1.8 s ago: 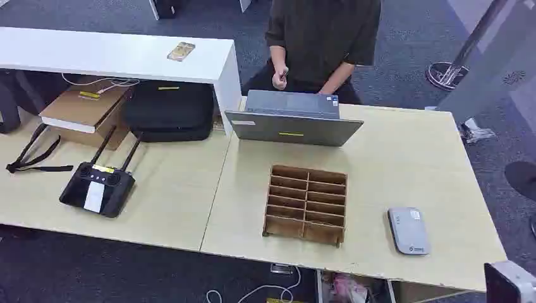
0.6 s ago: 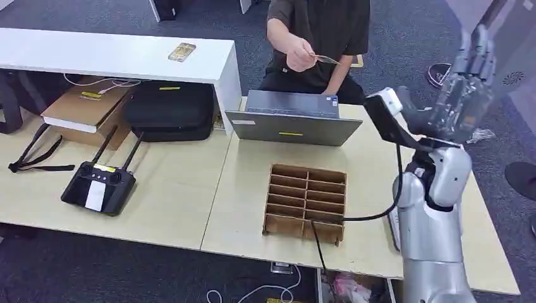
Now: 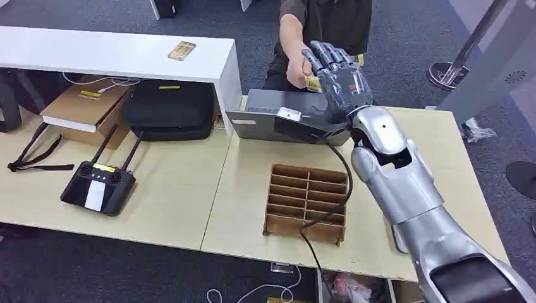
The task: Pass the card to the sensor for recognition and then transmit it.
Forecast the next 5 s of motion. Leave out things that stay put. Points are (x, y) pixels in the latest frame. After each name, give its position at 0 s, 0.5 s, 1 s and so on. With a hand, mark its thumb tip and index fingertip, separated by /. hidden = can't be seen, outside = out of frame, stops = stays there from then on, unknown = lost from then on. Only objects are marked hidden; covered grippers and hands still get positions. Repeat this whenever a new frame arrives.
yellow printed card: (318, 85) (322, 85) (325, 90) (332, 109) (343, 128) (371, 150) (399, 172) (416, 194) (414, 204) (414, 205) (415, 209)
robot hand: (312, 109)/(305, 52) (322, 90)/(318, 64) (327, 93)/(324, 80) (337, 110)/(338, 98) (351, 128)/(354, 117) (381, 151)/(381, 141) (410, 175)/(409, 164) (429, 197)/(426, 187) (429, 207)/(426, 199) (428, 209)/(425, 200) (429, 212)/(426, 204)

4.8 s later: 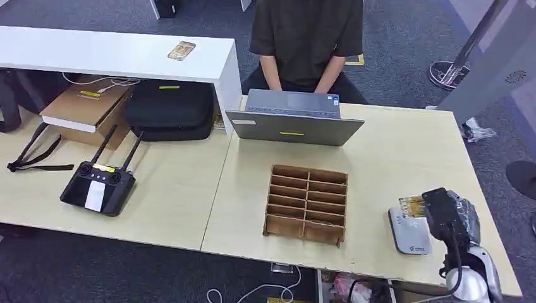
yellow printed card: (415, 207) (415, 212) (415, 216) (413, 223) (412, 235) (419, 240) (444, 227) (468, 214) (485, 205) (469, 178) (420, 117)
yellow printed card: hidden hidden hidden hidden hidden hidden hidden hidden (507, 207) (490, 180) (437, 116)
robot hand: (429, 210)/(425, 202) (429, 215)/(426, 207) (429, 220)/(427, 212) (427, 227)/(425, 218) (425, 239)/(425, 229) (433, 243)/(434, 234) (460, 233)/(465, 222) (488, 223)/(496, 211) (507, 217)/(518, 205) (490, 190)/(500, 177) (438, 125)/(443, 108)

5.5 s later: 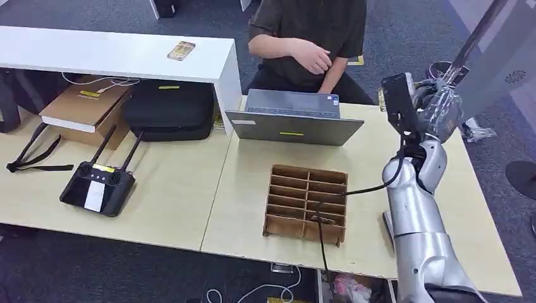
yellow printed card: (393, 99) (363, 86) (334, 72) (305, 59) (257, 46) (210, 43) (207, 50) stops
robot hand: (407, 102)/(411, 86) (375, 90)/(379, 74) (342, 78)/(347, 61) (322, 71)/(334, 43) (338, 99)/(366, 50) (384, 167)/(433, 121) (410, 221)/(467, 183) (389, 248)/(430, 202) (368, 271)/(394, 217) (354, 273)/(372, 215) (379, 274)/(386, 216)
human hand on the left: (329, 53)/(332, 64) (324, 55)/(322, 64) (318, 57)/(313, 64) (306, 52)/(299, 59) (262, 39)/(256, 42) (214, 34)/(205, 33) (209, 39)/(198, 39) outside outside outside outside

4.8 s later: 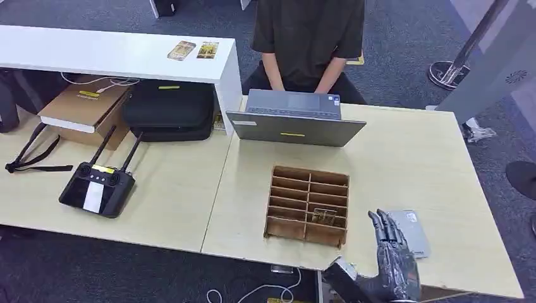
robot hand: (350, 273)/(370, 213) (423, 275)/(410, 220) (388, 271)/(385, 217) (356, 266)/(362, 213) (337, 259)/(340, 208) (318, 251)/(319, 202) (306, 243)/(307, 196) (312, 238)/(316, 189) (331, 231)/(336, 180) (339, 229)/(347, 178) (348, 227)/(358, 176)

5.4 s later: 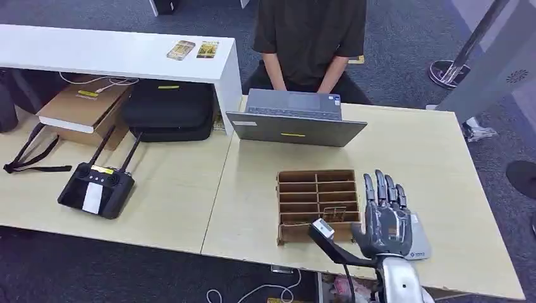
robot hand: (354, 225)/(367, 175) (351, 246)/(364, 193) (347, 261)/(358, 207) (334, 254)/(344, 203) (321, 248)/(330, 199) (310, 242)/(317, 195) (305, 240)/(310, 192) (300, 237)/(302, 188) (290, 242)/(288, 194) (291, 243)/(291, 194) (296, 241)/(296, 194)

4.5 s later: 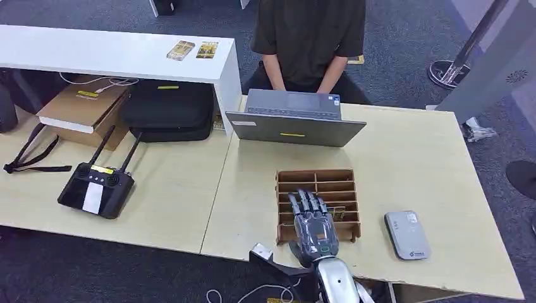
robot's right hand: (304, 210) (309, 209) (309, 210) (307, 214) (307, 214) (306, 213) (307, 213) (310, 220) (307, 211) (302, 213) (307, 231)

